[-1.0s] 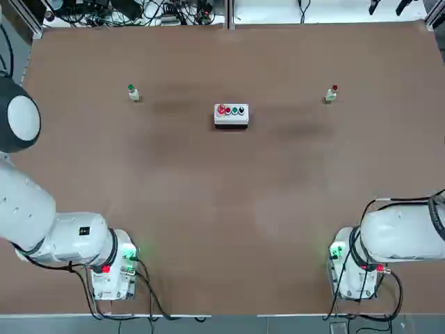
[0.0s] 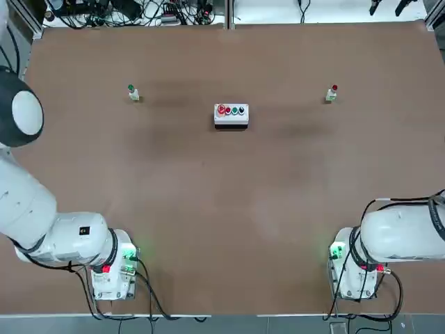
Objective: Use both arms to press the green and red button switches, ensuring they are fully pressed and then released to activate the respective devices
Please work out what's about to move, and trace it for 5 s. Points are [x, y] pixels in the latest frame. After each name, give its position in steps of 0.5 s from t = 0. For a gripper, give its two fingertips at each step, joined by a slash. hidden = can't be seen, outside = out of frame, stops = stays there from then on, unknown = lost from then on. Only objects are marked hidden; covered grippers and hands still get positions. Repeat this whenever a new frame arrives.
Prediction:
left gripper: outside [94, 31]/[109, 29] [104, 43]/[111, 41] [113, 59]/[115, 57] [118, 71]/[120, 69] [125, 81]/[127, 80] [128, 86]/[129, 85] [130, 89]/[131, 88] stops
right gripper: [371, 15]/[397, 16] [371, 19]/[381, 19] [356, 34]/[359, 35] [341, 49]/[343, 51] [339, 67]/[340, 68] [341, 76]/[342, 77] [337, 83]/[339, 83] [335, 86]/[337, 87] stops

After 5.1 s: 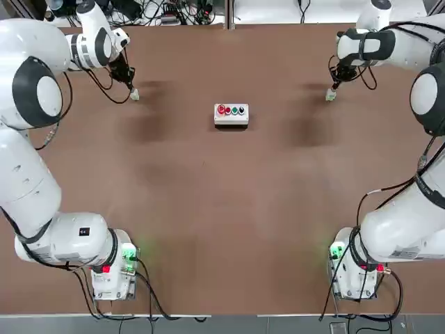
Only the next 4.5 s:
left gripper: [131, 90]/[132, 89] [131, 90]/[132, 89] [130, 90]/[132, 89] [128, 85]/[130, 84] [120, 73]/[126, 72] [104, 49]/[119, 48] [93, 33]/[114, 32] outside outside outside
right gripper: [332, 88]/[334, 89] [332, 89]/[334, 90] [332, 90]/[334, 90] [333, 90]/[335, 91] [333, 90]/[335, 90] [336, 82]/[339, 83] [337, 69]/[347, 69] [337, 52]/[357, 53] [345, 37]/[367, 38] [355, 21]/[380, 21]

